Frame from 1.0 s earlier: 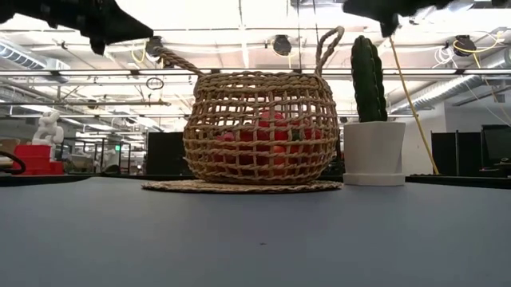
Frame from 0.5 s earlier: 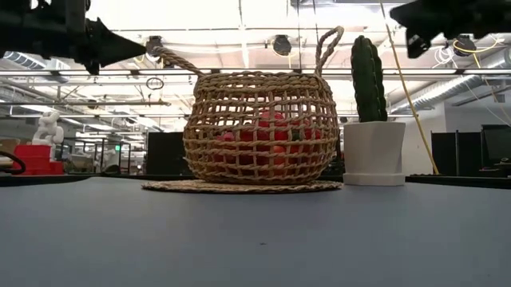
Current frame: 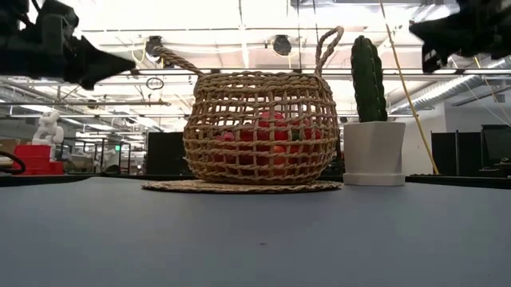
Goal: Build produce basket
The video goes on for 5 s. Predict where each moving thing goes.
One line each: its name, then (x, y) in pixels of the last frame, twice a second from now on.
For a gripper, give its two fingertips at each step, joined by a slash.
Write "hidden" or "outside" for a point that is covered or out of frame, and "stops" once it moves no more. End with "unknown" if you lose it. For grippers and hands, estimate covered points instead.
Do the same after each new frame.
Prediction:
robot's left gripper: (135, 63)/(135, 63) (131, 74)/(131, 74) (128, 76)/(128, 76) stops
robot's right gripper: (409, 20)/(409, 20) (405, 63)/(405, 63) (412, 36)/(412, 36) (423, 37)/(423, 37) (423, 52)/(423, 52) stops

